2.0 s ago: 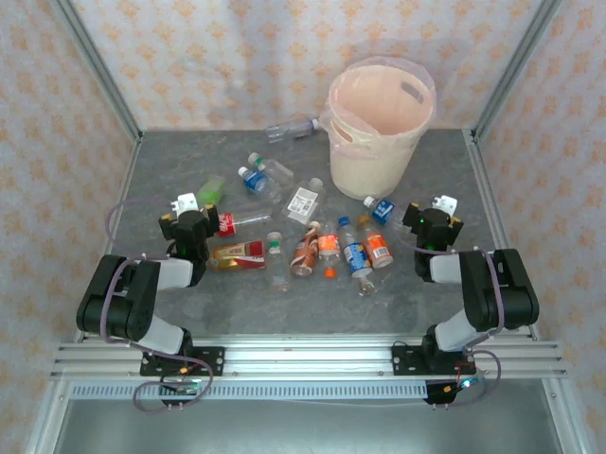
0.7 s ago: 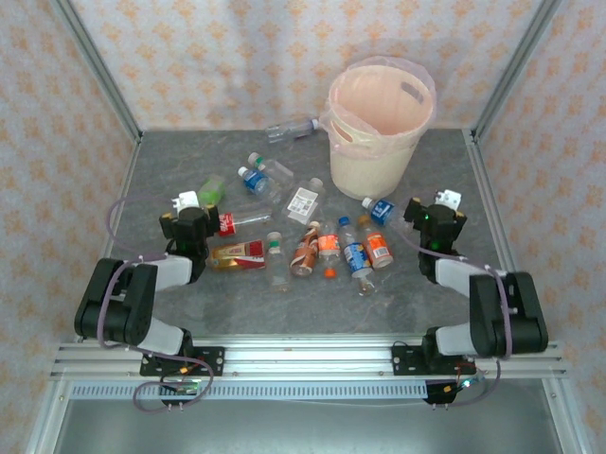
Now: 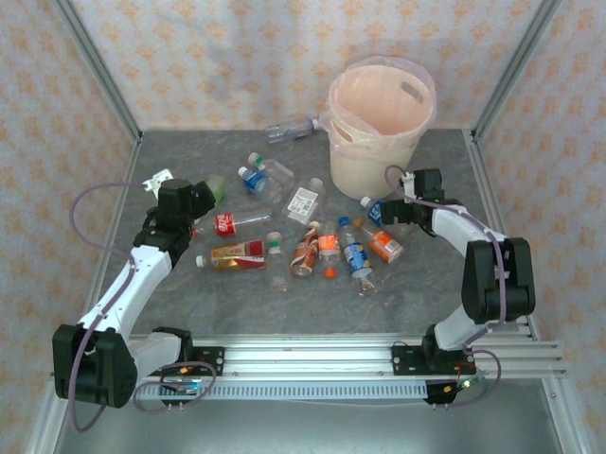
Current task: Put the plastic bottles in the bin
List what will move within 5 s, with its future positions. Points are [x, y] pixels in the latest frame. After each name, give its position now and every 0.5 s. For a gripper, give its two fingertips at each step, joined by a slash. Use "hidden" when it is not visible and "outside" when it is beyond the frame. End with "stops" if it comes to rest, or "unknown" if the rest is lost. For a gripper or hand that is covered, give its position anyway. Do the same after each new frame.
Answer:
blue-label water bottle with white cap: [384, 215] [375, 210] [374, 208] [372, 180] [375, 102] [382, 79] hidden hidden hidden hidden hidden
orange-label bottle with amber cap: [380, 241] [380, 243] [374, 255] stops
left gripper: [185, 197]/[212, 194] [187, 199]/[214, 198] [187, 198]/[215, 198] [187, 198]/[215, 198] [187, 202]/[213, 204] [188, 212]/[215, 215] [189, 223]/[215, 228] [196, 231]/[216, 241] [208, 236]/[219, 255] [220, 240]/[222, 269] [223, 240]/[221, 266]
right gripper: [383, 215]/[396, 196] [372, 220]/[385, 200] [376, 225]/[387, 204] [375, 204]/[390, 181] [373, 134]/[400, 108] [372, 105]/[396, 87] [358, 110]/[385, 84] [357, 123]/[387, 99] [366, 142]/[399, 124] [374, 162]/[410, 150] [377, 169]/[414, 160]

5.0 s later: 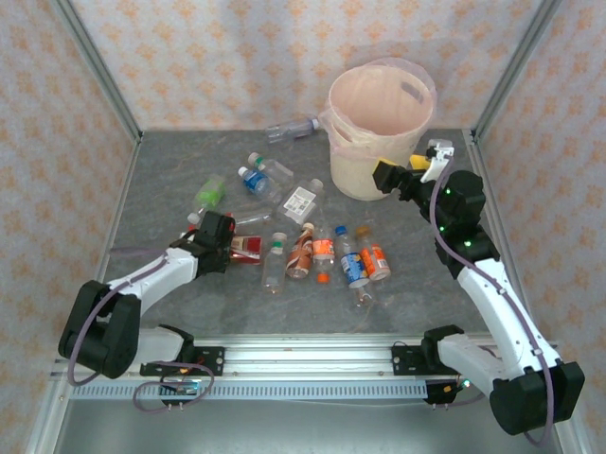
bottle with gold and red label: [230, 249] [230, 220] [307, 170] [317, 167] [325, 166] [347, 132] [385, 68] [377, 106] hidden hidden hidden
left gripper: [223, 240]/[221, 266] [217, 202]/[225, 213] [297, 156]/[315, 167] [304, 154]/[325, 165] [301, 151]/[332, 165] [254, 151]/[294, 154] [217, 189]/[245, 199] [202, 209]/[232, 218] [202, 214]/[233, 223] [202, 212]/[227, 224] [203, 211]/[214, 230]
right gripper: [377, 169]/[414, 160] [370, 171]/[403, 162] [320, 191]/[342, 171] [314, 192]/[329, 175] [315, 191]/[332, 176] [329, 158]/[353, 149] [363, 91]/[389, 83] [354, 107]/[385, 95] [353, 104]/[386, 91] [358, 114]/[393, 102] [359, 152]/[397, 139]

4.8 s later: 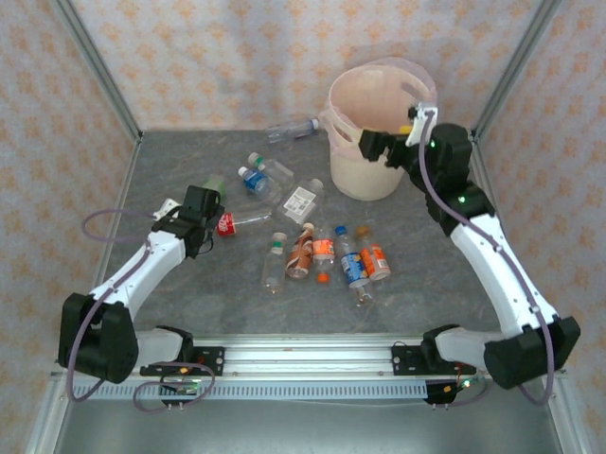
red-label cola bottle: [236, 222] [236, 222] [237, 223] [236, 219] [244, 206] [272, 198] [283, 191] [284, 188] [297, 161] [322, 110] [369, 69]
left gripper: [201, 210]/[218, 224] [207, 212]/[210, 238] [211, 216]/[207, 245] [210, 212]/[211, 233] [218, 189]/[228, 205] [247, 166]/[267, 172] [260, 155]/[282, 160] [256, 152]/[287, 156] [223, 157]/[262, 164] [191, 178]/[233, 185] [184, 197]/[224, 201]
right gripper: [363, 141]/[402, 130] [353, 169]/[388, 153] [347, 187]/[380, 167] [345, 188]/[377, 168] [331, 195]/[359, 172] [303, 208]/[323, 180] [283, 215]/[303, 191] [279, 213]/[300, 194] [290, 189]/[310, 174] [311, 142]/[332, 131] [352, 98]/[378, 90]

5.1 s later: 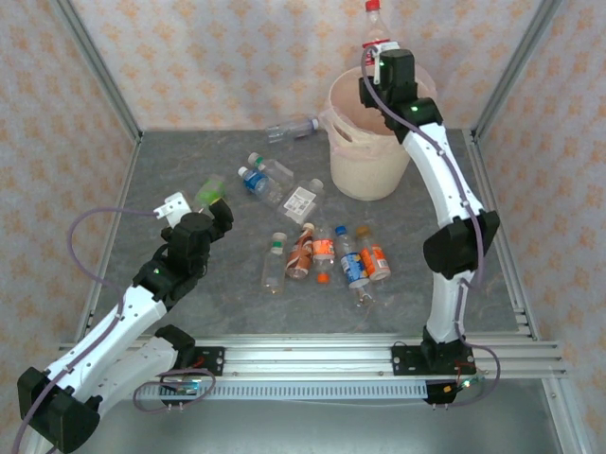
red-label cola bottle: [379, 62] [395, 78] hidden hidden hidden hidden hidden hidden hidden hidden hidden
orange-label bottle with amber cap: [372, 254] [372, 254] [372, 254] [372, 254] [372, 254] [372, 254] [378, 255] [386, 256] [393, 231] [393, 149] [392, 91]
left gripper: [183, 200]/[223, 203] [186, 202]/[224, 207] [190, 202]/[225, 210] [195, 200]/[230, 210] [200, 197]/[234, 210] [202, 196]/[237, 210] [202, 196]/[237, 211] [203, 197]/[238, 212] [202, 196]/[237, 207] [197, 195]/[234, 201] [192, 198]/[229, 203]
right gripper: [361, 91]/[387, 83] [381, 98]/[414, 92] [377, 97]/[426, 92] [376, 128]/[418, 119] [375, 158]/[410, 145] [363, 216]/[389, 198] [363, 235]/[391, 225] [370, 245]/[397, 243] [378, 221]/[405, 225] [378, 143]/[407, 149] [374, 89]/[404, 93]

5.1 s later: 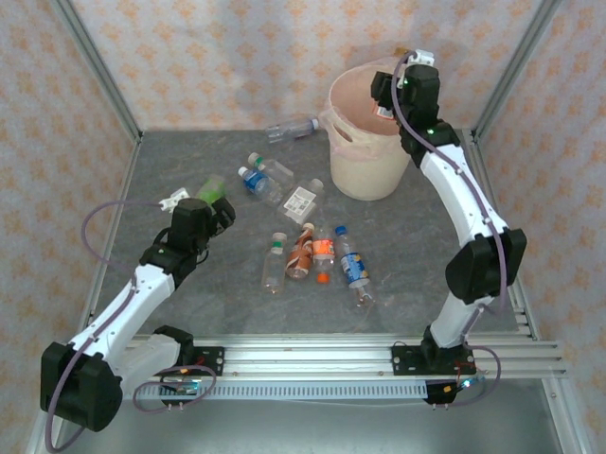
orange-label bottle with amber cap: [392, 85] [395, 100] [394, 118] [388, 128] [386, 132] [386, 132] [386, 132] hidden hidden hidden hidden
bottle with lime green label: [208, 197] [208, 197] [208, 197] [208, 197] [209, 196] [211, 196] [228, 192] [265, 182] [302, 172] [305, 175] [309, 176]
left gripper: [191, 199]/[228, 203] [186, 202]/[223, 208] [190, 201]/[226, 209] [193, 189]/[224, 199] [198, 189]/[223, 199] [201, 191]/[224, 203] [217, 191]/[235, 202] [252, 187]/[270, 198] [288, 184]/[304, 194] [292, 186]/[311, 195] [294, 187]/[315, 197]
right gripper: [374, 84]/[403, 87] [375, 96]/[408, 96] [374, 100]/[416, 96] [378, 114]/[416, 106] [377, 146]/[419, 140] [378, 151]/[419, 145] [370, 150]/[409, 147] [350, 147]/[384, 154] [330, 144]/[360, 161] [310, 159]/[333, 168] [310, 160]/[328, 166]

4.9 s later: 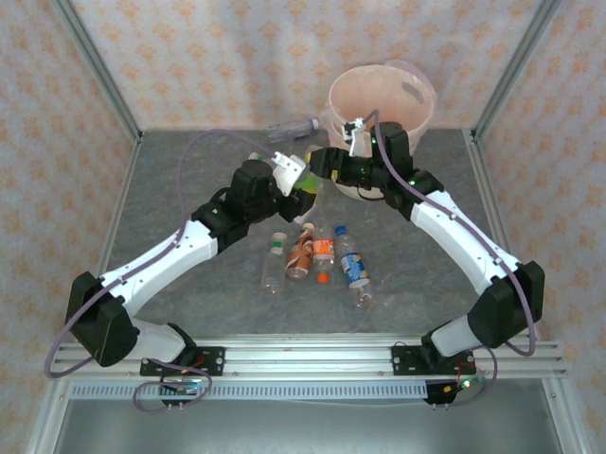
bottle with lime green label: [308, 177] [312, 171] [336, 153] [359, 135] [378, 122] [378, 125] [378, 129] [378, 130] [379, 130] hidden hidden
tall blue-label bottle with blue cap: [353, 269] [353, 269] [353, 269] [353, 269] [353, 269] [353, 269] [353, 269] [358, 269] [365, 269] [362, 249] [353, 216]
left gripper: [295, 187]/[314, 197] [289, 184]/[319, 199] [269, 186]/[301, 202] [249, 188]/[282, 206] [233, 190]/[267, 210] [236, 197]/[269, 213] [239, 203]/[271, 217] [241, 205]/[273, 219] [243, 207]/[274, 220] [241, 205]/[273, 219] [236, 202]/[270, 216]
right gripper: [310, 161]/[328, 166] [312, 157]/[329, 164] [330, 131]/[354, 135] [349, 104]/[380, 106] [363, 91]/[399, 89] [355, 128]/[390, 120] [346, 165]/[381, 150] [345, 199]/[381, 190] [346, 233]/[383, 232] [343, 226]/[379, 229] [336, 193]/[369, 195]

